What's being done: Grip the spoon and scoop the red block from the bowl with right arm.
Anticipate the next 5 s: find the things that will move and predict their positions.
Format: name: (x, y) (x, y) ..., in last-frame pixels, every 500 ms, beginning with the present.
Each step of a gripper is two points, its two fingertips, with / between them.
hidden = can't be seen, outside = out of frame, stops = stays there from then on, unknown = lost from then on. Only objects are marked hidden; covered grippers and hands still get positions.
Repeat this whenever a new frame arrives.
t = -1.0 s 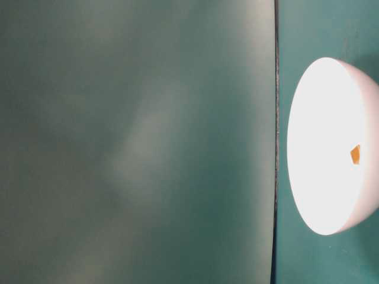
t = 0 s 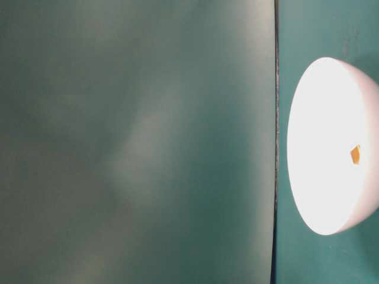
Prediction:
red plastic spoon: hidden hidden hidden hidden hidden hidden hidden hidden hidden (151, 101) (240, 92)
black robot gripper: outside outside outside outside outside outside outside outside outside (126, 59)/(140, 56) (205, 61)/(212, 54)

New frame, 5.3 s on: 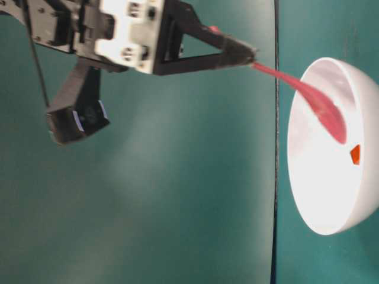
red plastic spoon: (293, 86) (304, 93) (315, 101) (320, 112) (317, 130) (318, 137) (322, 136) (324, 130) (289, 110) (231, 109) (187, 117)
small red block: (358, 155) (359, 161) (360, 167) (357, 177) (349, 195) (347, 200) (349, 195) (348, 187) (300, 159) (237, 157) (191, 166)
black robot gripper: (251, 62)/(255, 54) (266, 69)/(269, 62) (281, 77)/(283, 71) (289, 88)/(291, 82) (285, 105)/(288, 99) (287, 111)/(290, 105) (293, 110)/(296, 105) (296, 104)/(299, 98) (264, 74)/(270, 67) (209, 68)/(217, 62) (165, 76)/(175, 71)

